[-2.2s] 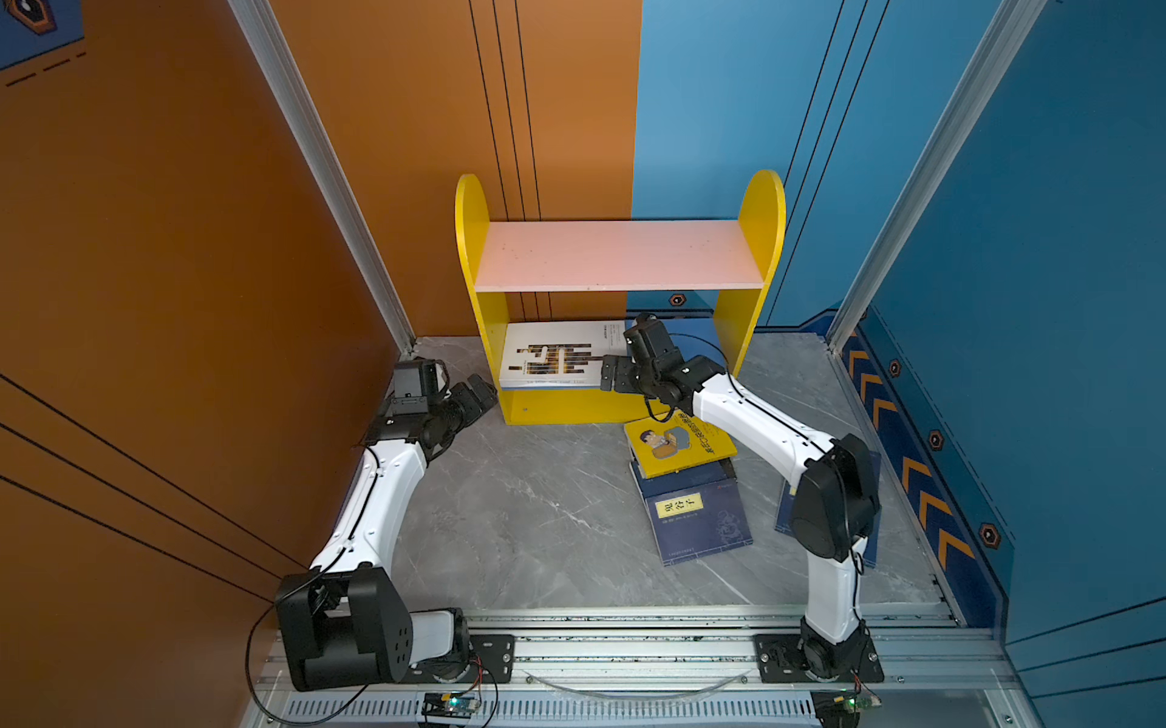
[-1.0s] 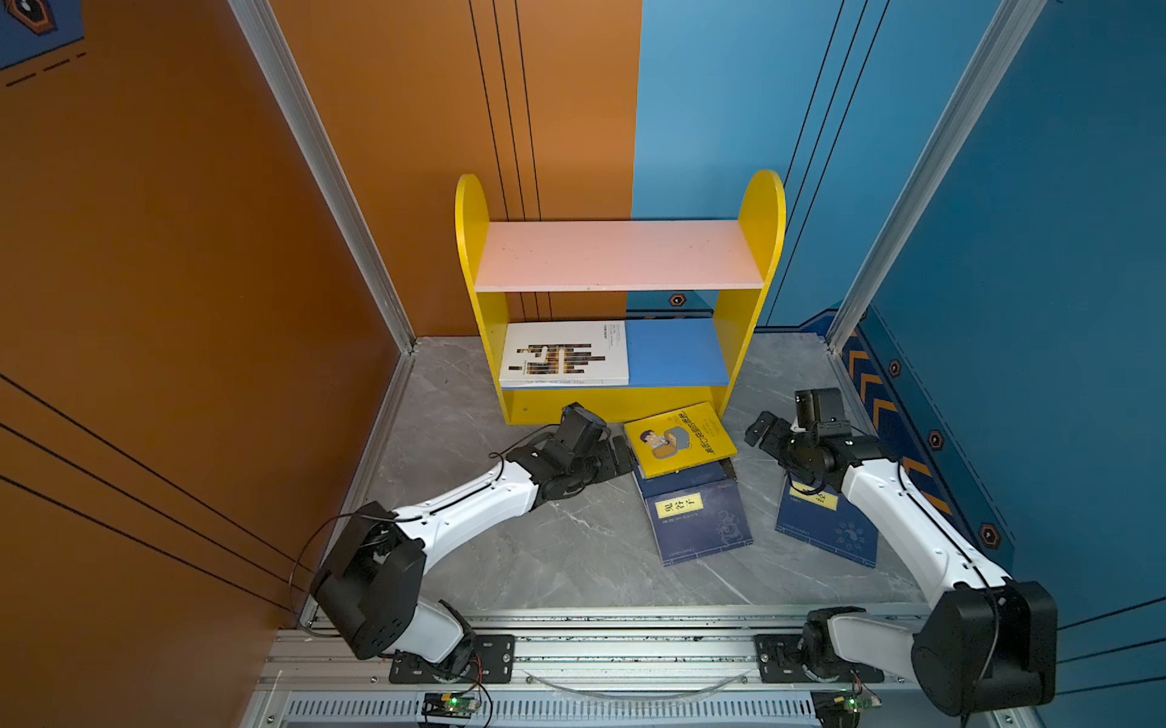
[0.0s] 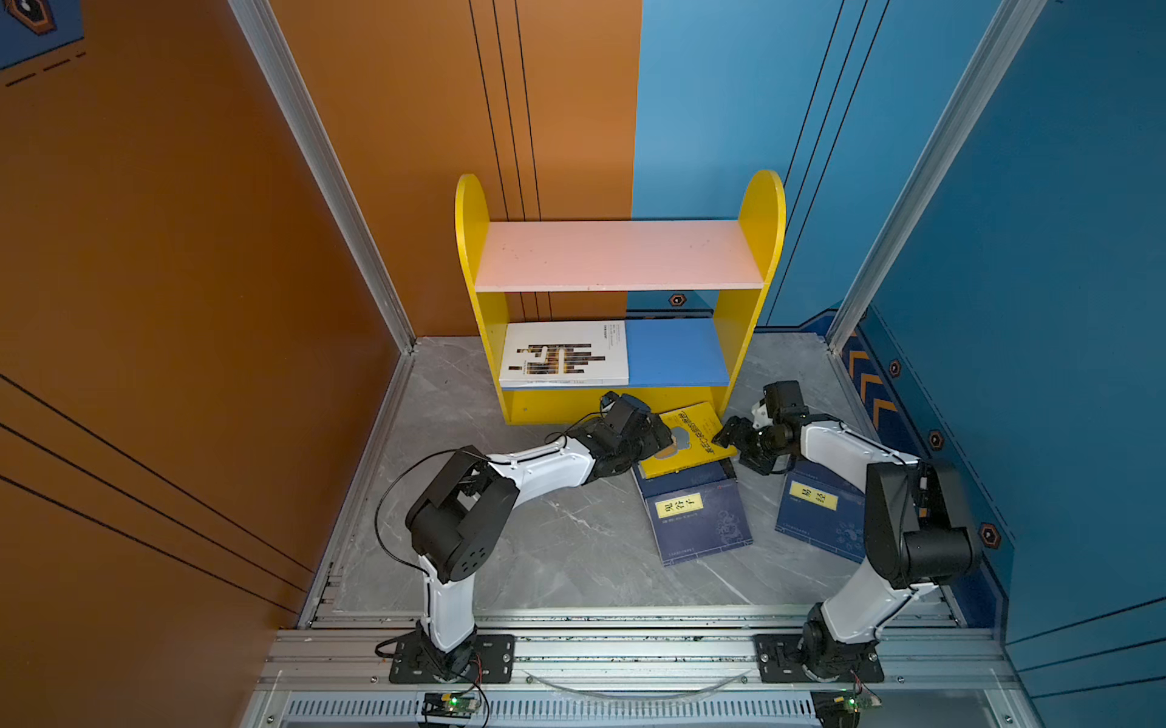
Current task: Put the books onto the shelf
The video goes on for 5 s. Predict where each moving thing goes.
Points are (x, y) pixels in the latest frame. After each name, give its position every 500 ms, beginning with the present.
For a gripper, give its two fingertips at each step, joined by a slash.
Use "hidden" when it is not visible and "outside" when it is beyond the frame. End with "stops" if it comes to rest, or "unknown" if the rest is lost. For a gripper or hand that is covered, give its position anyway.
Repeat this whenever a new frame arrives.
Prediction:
yellow illustrated book: (681, 439) (678, 437) (676, 435) (673, 432) (682, 430) (692, 409) (669, 372) (634, 341) (611, 347) (590, 371) (598, 376)
robot's left gripper: (635, 451)/(669, 431) (633, 454)/(668, 436) (631, 458)/(665, 443) (633, 457)/(663, 446) (625, 445)/(659, 432) (581, 419)/(616, 401) (574, 412)/(596, 380) (588, 390)/(595, 361) (567, 368)/(568, 360) (546, 379)/(547, 375) (552, 383)/(553, 379)
robot's right gripper: (713, 441)/(739, 460) (708, 437)/(725, 450) (702, 431)/(722, 448) (707, 431)/(713, 437) (720, 418)/(724, 422) (749, 409)/(752, 415) (726, 358)/(726, 363) (687, 339)/(687, 344) (671, 347)/(671, 352) (663, 360)/(666, 383) (641, 383)/(643, 400)

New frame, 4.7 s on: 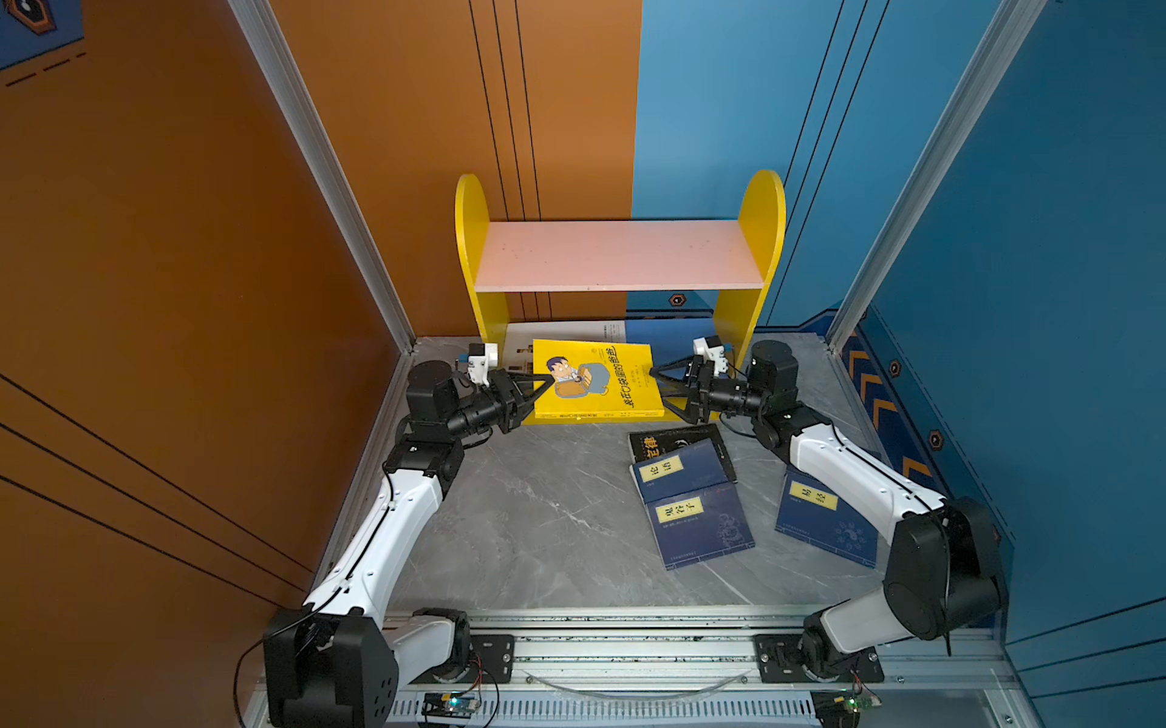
yellow illustrated book: (598, 379) (598, 375) (598, 365) (598, 364) (594, 362) (582, 337) (563, 336) (550, 340) stops
robot's left gripper: (551, 383)/(552, 379) (553, 380)/(554, 376) (554, 370)/(555, 366) (554, 368)/(555, 363) (541, 371)/(544, 360) (461, 377)/(470, 346) (444, 413)/(460, 377) stops
robot's right gripper: (650, 373)/(654, 396) (640, 385)/(641, 398) (636, 381)/(635, 389) (635, 390)/(636, 399) (634, 380)/(634, 385) (617, 352)/(618, 356) (588, 347)/(591, 350) (574, 353)/(577, 355) stops

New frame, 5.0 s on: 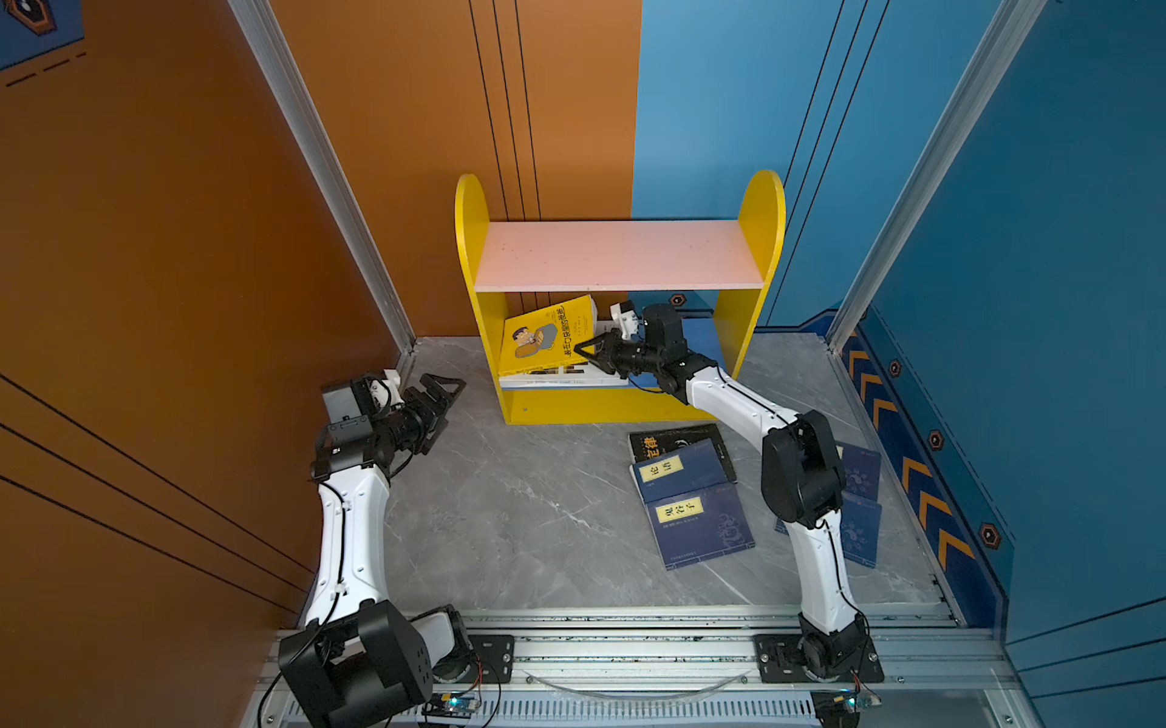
robot's left gripper: (446, 419)/(463, 383) (461, 420)/(480, 386) (467, 418)/(487, 384) (490, 406)/(512, 373) (489, 393)/(510, 359) (490, 404)/(511, 369) (489, 406)/(510, 371) (489, 406)/(510, 371) (490, 407)/(511, 372) (496, 389)/(520, 357) (550, 408)/(581, 389)
robot's right gripper: (575, 348)/(578, 351) (576, 350)/(578, 353) (576, 353)/(579, 356) (577, 355)/(579, 358) (576, 354)/(579, 357) (576, 357)/(582, 362) (583, 357)/(596, 366) (593, 357)/(600, 361) (591, 354)/(604, 360) (600, 356)/(620, 362) (644, 390)/(677, 394)

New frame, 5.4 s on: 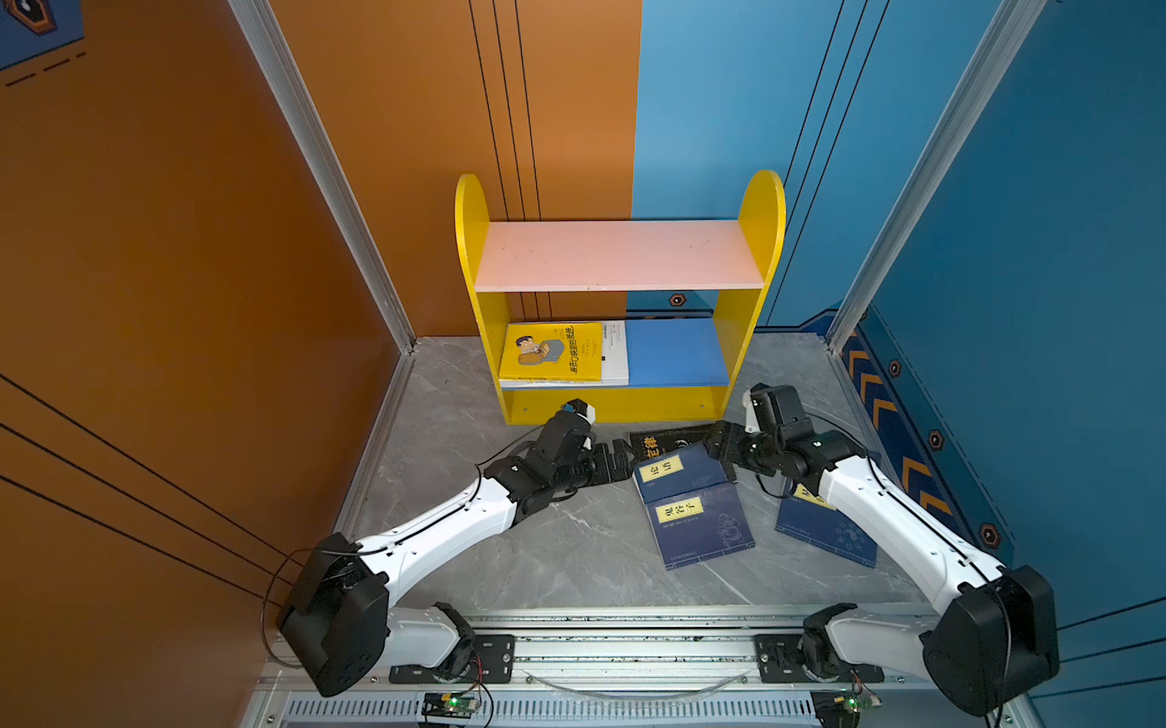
robot's left gripper: (598, 465)/(638, 457) (627, 517)/(669, 512) (643, 530)/(684, 523) (655, 529)/(694, 522) (665, 527)/(706, 520) (672, 529)/(714, 523) (669, 531)/(712, 526) (662, 536)/(706, 531) (658, 540)/(703, 534) (665, 527)/(703, 522) (675, 505)/(711, 500)
robot's right gripper: (704, 442)/(739, 453) (726, 488)/(760, 505) (723, 502)/(754, 519) (721, 514)/(752, 530) (721, 515)/(751, 531) (712, 509)/(742, 526) (710, 509)/(741, 527) (711, 512)/(740, 531) (708, 513)/(737, 532) (703, 512)/(730, 533) (697, 505)/(723, 527)

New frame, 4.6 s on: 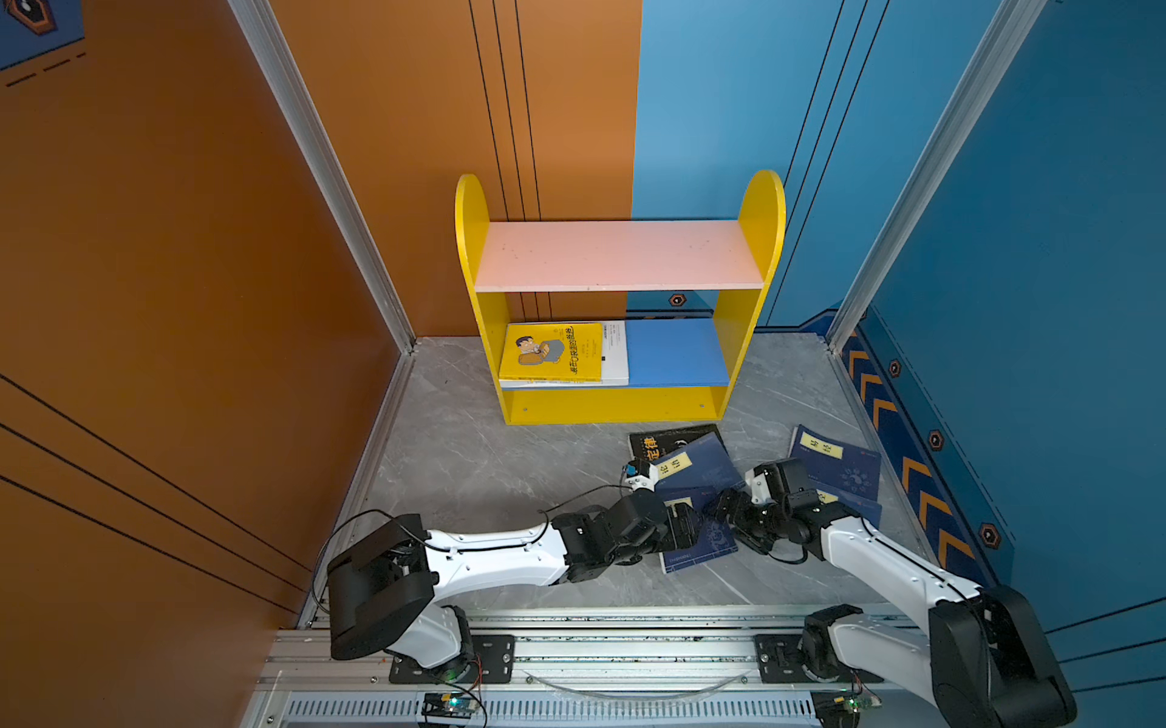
navy book with yellow label: (694, 528) (700, 519) (696, 521) (704, 514) (711, 508) (711, 510) (700, 523) (674, 509) (634, 479) (616, 455) (617, 439)
robot's left gripper: (666, 525)/(703, 519) (673, 506)/(709, 500) (671, 507)/(704, 501) (699, 494)/(736, 486) (693, 507)/(733, 495) (694, 507)/(719, 498) (680, 506)/(692, 502) (664, 503)/(668, 502) (603, 464)/(606, 463) (585, 449)/(588, 447) (582, 433)/(584, 431)
robot's right gripper: (702, 512)/(729, 533) (697, 502)/(722, 525) (695, 501)/(720, 524) (693, 499)/(718, 522) (693, 498)/(718, 522) (694, 496)/(718, 520) (694, 495)/(718, 519) (705, 474)/(725, 500) (694, 448)/(704, 476) (658, 435)/(662, 456) (652, 425)/(652, 436)

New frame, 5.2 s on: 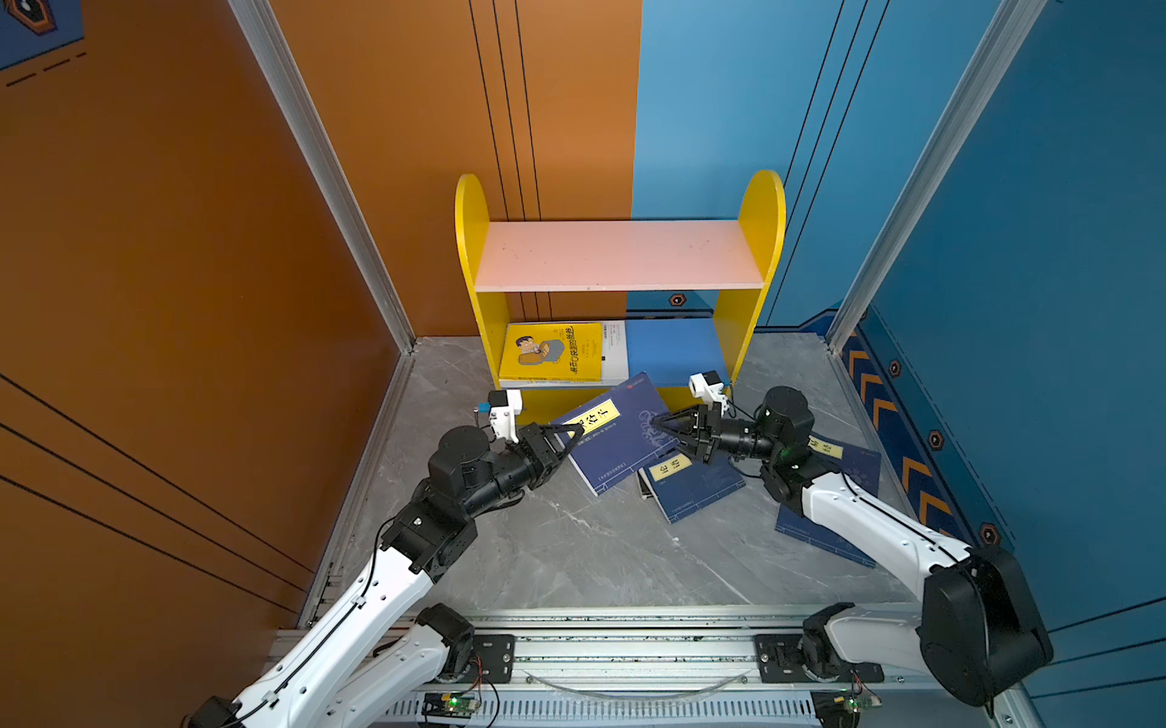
navy book with yellow label: (618, 433) (618, 435) (627, 430) (628, 417) (627, 411) (632, 420) (630, 444) stops
robot's left gripper: (580, 431)/(581, 429) (575, 428)/(576, 425) (542, 416)/(543, 412) (554, 450)/(562, 430) (594, 448)/(605, 424) (586, 427)/(591, 408) (574, 429)/(580, 412) (577, 428)/(579, 425) (575, 435)/(578, 433) (587, 444)/(590, 443) (592, 445)/(595, 443)
robot's right gripper: (652, 423)/(652, 431) (657, 423)/(656, 426) (666, 420)/(666, 422) (668, 408)/(667, 411) (666, 405)/(665, 408) (670, 413)/(670, 415) (668, 431)/(669, 434) (666, 431)/(666, 434) (666, 431)/(666, 434) (667, 425)/(667, 428) (669, 420)/(669, 423)

